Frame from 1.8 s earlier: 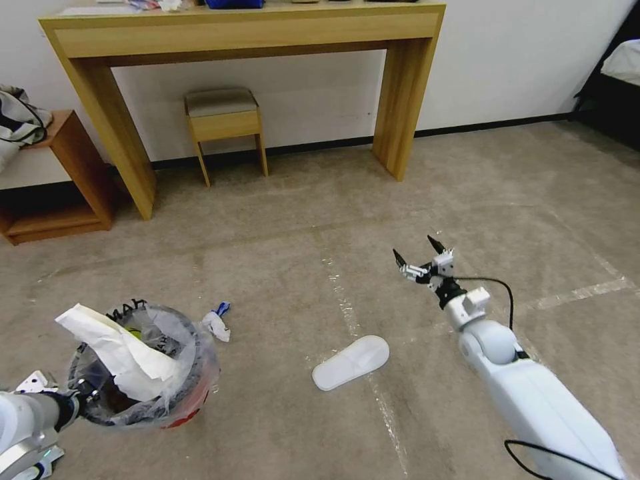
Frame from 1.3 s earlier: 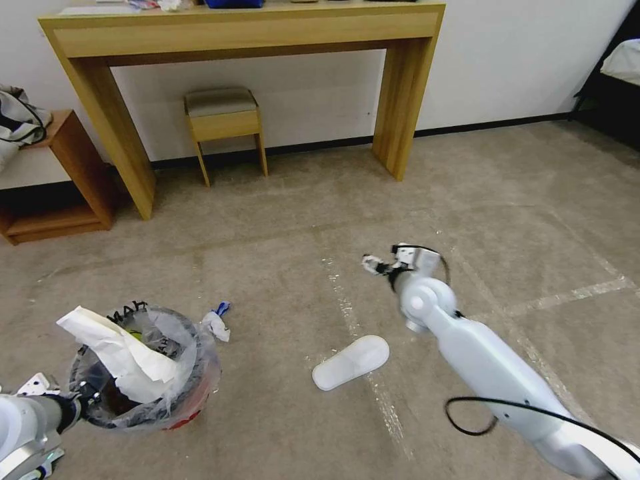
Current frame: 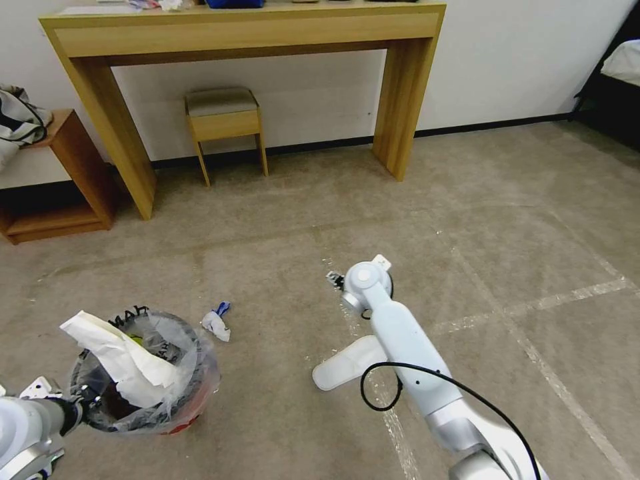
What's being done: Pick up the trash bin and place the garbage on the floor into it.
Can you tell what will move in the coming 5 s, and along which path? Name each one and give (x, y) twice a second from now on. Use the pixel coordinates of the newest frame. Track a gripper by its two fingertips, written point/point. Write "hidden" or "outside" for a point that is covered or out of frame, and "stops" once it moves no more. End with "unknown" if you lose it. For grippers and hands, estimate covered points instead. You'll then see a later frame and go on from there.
trash bin with plastic liner: (146, 373) (148, 374) (148, 374) (149, 373) (152, 374) (153, 376) (154, 379) stops
robot's left gripper: (99, 403)/(99, 403) (102, 404)/(102, 404) (103, 403)/(103, 403) (105, 401)/(105, 401) (106, 402)/(106, 402) (107, 404)/(107, 404) (109, 406)/(109, 406) stops
robot's right gripper: (356, 302)/(332, 279) (389, 308)/(365, 284) (405, 322)/(382, 297) (417, 342)/(394, 315) (410, 357)/(388, 329) (407, 360)/(384, 333) (394, 380)/(370, 353) (383, 375)/(361, 348) (384, 376)/(361, 350) (373, 375)/(351, 348) (366, 367)/(345, 342)

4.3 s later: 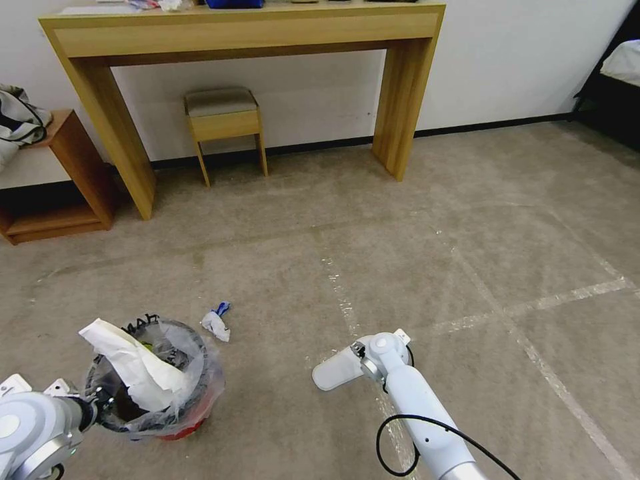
trash bin with plastic liner: (156, 380) (157, 380) (158, 381) (158, 381) (159, 381) (160, 380) (160, 379) (162, 379) (164, 376) stops
white slipper: (352, 362) (352, 362) (352, 362) (352, 362) (352, 362) (357, 362) (359, 361) (359, 359) (360, 359) (365, 360) (379, 369)
robot's left gripper: (110, 406)/(111, 406) (112, 406)/(112, 406) (114, 407)/(114, 407) (114, 408)/(114, 407) (115, 407)/(115, 407) (115, 406)/(116, 406) (116, 406)/(116, 405) (118, 404)/(118, 403) (122, 401)/(122, 401) stops
robot's right gripper: (379, 376)/(357, 350) (367, 371)/(345, 345) (367, 359)/(347, 333) (376, 355)/(355, 330) (380, 356)/(360, 331) (383, 361)/(362, 336) (383, 363)/(364, 339) (382, 363)/(365, 344) (383, 365)/(367, 346) (385, 364)/(376, 354) (390, 372)/(390, 372)

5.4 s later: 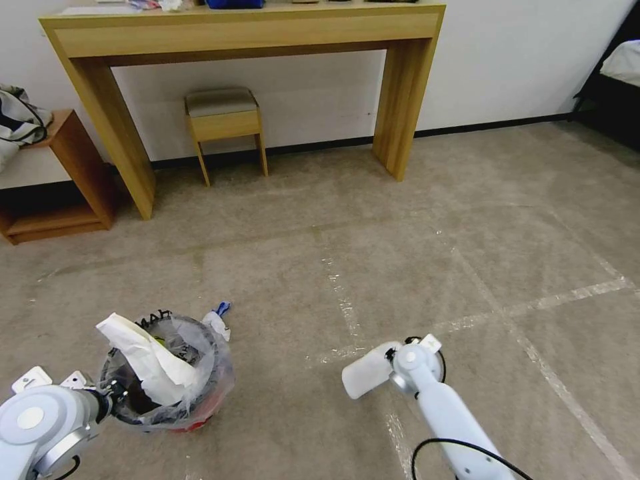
trash bin with plastic liner: (167, 374) (162, 376) (165, 372) (174, 365) (180, 363) (180, 363) (182, 364) (184, 364) (187, 364) stops
white slipper: (374, 368) (387, 310) (400, 172) (315, 143) (157, 221) (140, 285) (146, 314) (163, 325) (175, 319) (184, 322) (180, 322)
robot's left gripper: (124, 399)/(124, 398) (117, 404)/(118, 404) (121, 400)/(121, 399) (131, 391)/(131, 391) (137, 388)/(137, 388) (137, 390)/(138, 390) (140, 391)/(140, 390) (142, 390)/(143, 390) (144, 389)/(144, 389) (148, 385)/(148, 385) (149, 384)/(149, 384)
robot's right gripper: (395, 363)/(395, 363) (407, 299)/(407, 299) (421, 145)/(421, 144) (328, 119)/(328, 119) (183, 176)/(182, 176) (144, 252)/(144, 252) (148, 272)/(148, 272) (162, 277)/(162, 277) (176, 281)/(176, 281) (192, 289)/(192, 289) (179, 293)/(179, 293)

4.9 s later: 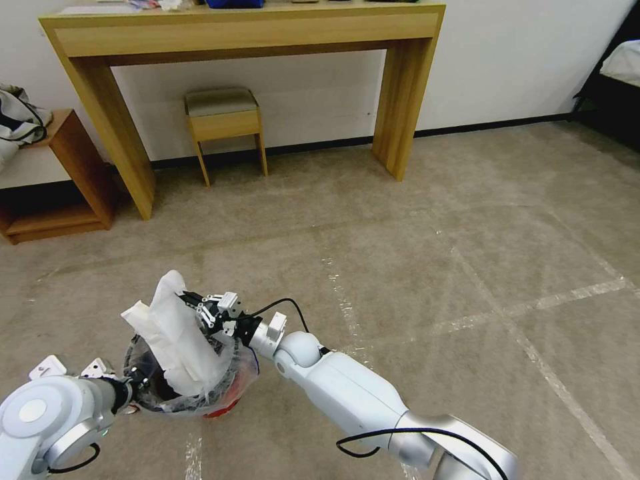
trash bin with plastic liner: (191, 360) (192, 364) (194, 366) (195, 367) (194, 368) (192, 366) (189, 364) (185, 364) (180, 364) (162, 368) (152, 369)
white slipper: (182, 328) (173, 298) (178, 304) (191, 328) (193, 340) (186, 336) (179, 333) (175, 332) (171, 332) (154, 333) (145, 333)
robot's left gripper: (149, 384)/(149, 384) (149, 388)/(150, 388) (151, 390)/(151, 389) (152, 387)/(152, 387) (152, 387)/(152, 387) (151, 386)/(151, 386) (150, 385)/(150, 385) (147, 386)/(147, 386) (138, 387)/(138, 387) (122, 390)/(122, 390) (104, 396)/(104, 395)
robot's right gripper: (182, 291)/(182, 291) (175, 266)/(175, 267) (178, 272)/(178, 272) (188, 296)/(188, 297) (188, 305)/(188, 306) (184, 295)/(175, 308) (193, 280)/(171, 313) (206, 229)/(172, 264) (279, 157)/(241, 174) (355, 177)/(318, 187) (390, 219)/(356, 224)

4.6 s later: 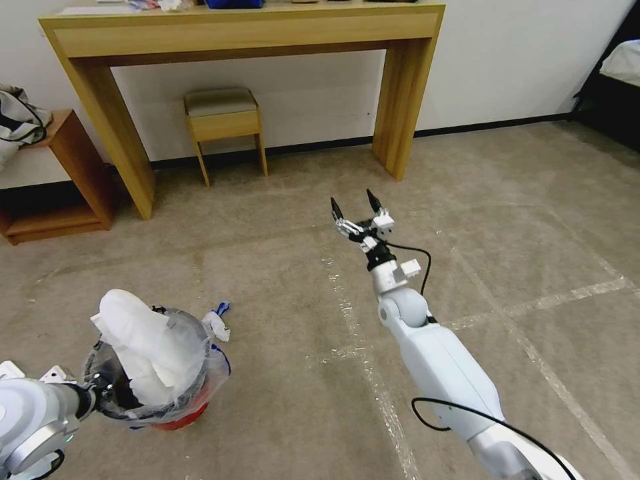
robot's right gripper: (372, 196)/(337, 203) (394, 225)/(360, 229) (396, 240)/(361, 245) (389, 245)/(355, 251) (387, 248)/(353, 254) stops

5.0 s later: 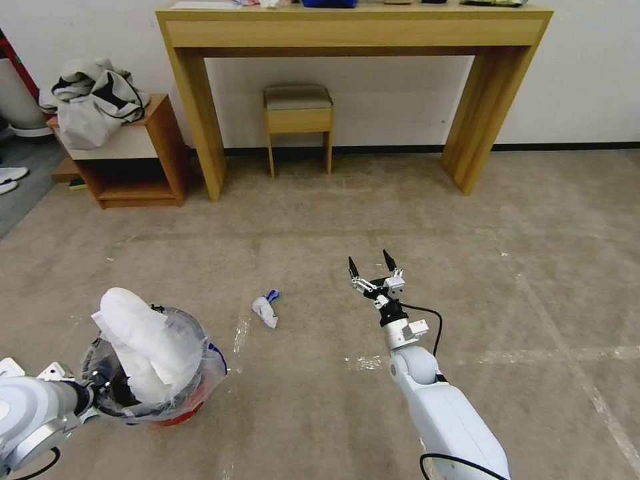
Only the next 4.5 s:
trash bin with plastic liner: (152, 367) (151, 367) (150, 366) (150, 366) (149, 365) (148, 365) (148, 366) (143, 367) (138, 368) (132, 370)
white slipper: (148, 331) (147, 331) (146, 331) (145, 331) (143, 332) (141, 333) (142, 333) (135, 335) (130, 336) (124, 338)
robot's left gripper: (108, 390)/(108, 390) (107, 389)/(107, 389) (105, 389)/(105, 389) (106, 389)/(106, 389) (105, 390)/(105, 390) (102, 390)/(103, 390) (102, 390)/(102, 390) (97, 392)/(97, 391) (93, 394)/(93, 394) (86, 396)/(86, 396)
robot's right gripper: (386, 252)/(352, 258) (386, 253)/(352, 259) (385, 253)/(350, 260) (383, 253)/(349, 260) (384, 253)/(350, 260) (383, 253)/(349, 260) (379, 249)/(345, 257) (357, 237)/(324, 252) (341, 271)/(313, 289) (313, 305)/(286, 325)

